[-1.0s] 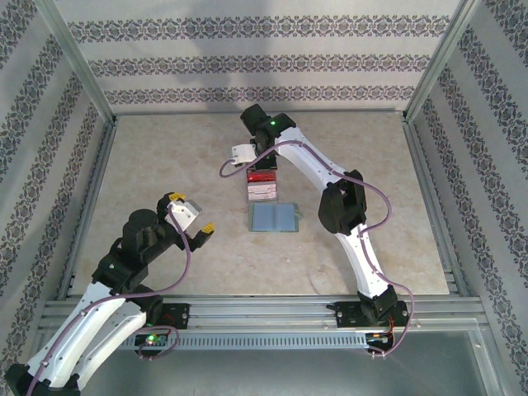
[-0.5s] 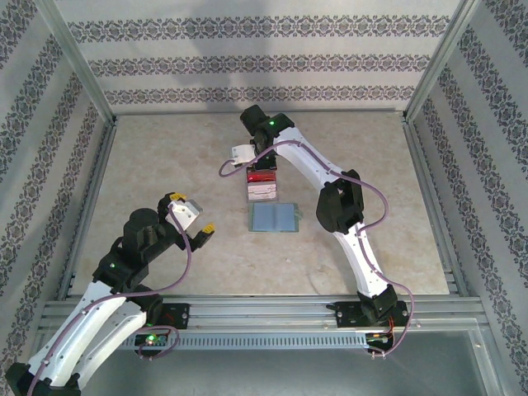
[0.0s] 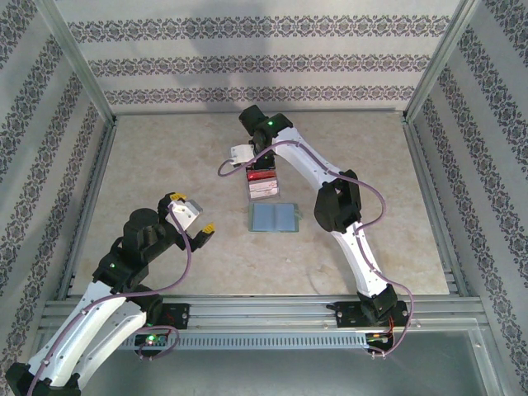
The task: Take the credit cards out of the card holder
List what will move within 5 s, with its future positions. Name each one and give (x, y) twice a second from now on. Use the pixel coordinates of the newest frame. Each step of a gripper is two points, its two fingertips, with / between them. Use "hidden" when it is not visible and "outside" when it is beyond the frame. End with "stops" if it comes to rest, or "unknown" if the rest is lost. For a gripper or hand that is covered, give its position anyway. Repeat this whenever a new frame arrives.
robot's left gripper: (187, 199)/(211, 224) (187, 199)/(211, 223) (188, 199)/(212, 224) (188, 200)/(212, 224) (187, 199)/(211, 223) (181, 198)/(208, 220) (166, 194)/(196, 212) (170, 195)/(199, 213) (166, 193)/(197, 206) (157, 193)/(189, 200) (151, 199)/(182, 202)
robot's right gripper: (260, 164)/(260, 163) (261, 167)/(260, 163) (261, 169)/(260, 161) (262, 160)/(263, 145) (276, 170)/(291, 143) (312, 186)/(340, 171) (342, 191)/(372, 192) (340, 187)/(369, 186) (335, 187)/(363, 185) (341, 178)/(369, 178) (341, 178)/(369, 178)

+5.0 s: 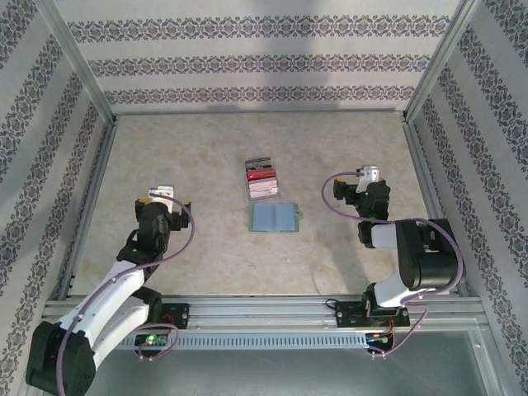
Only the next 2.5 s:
robot's left gripper: (150, 199)/(182, 202) (151, 202)/(182, 204) (157, 192)/(186, 195) (160, 191)/(188, 193) (157, 180)/(185, 181) (157, 180)/(185, 181)

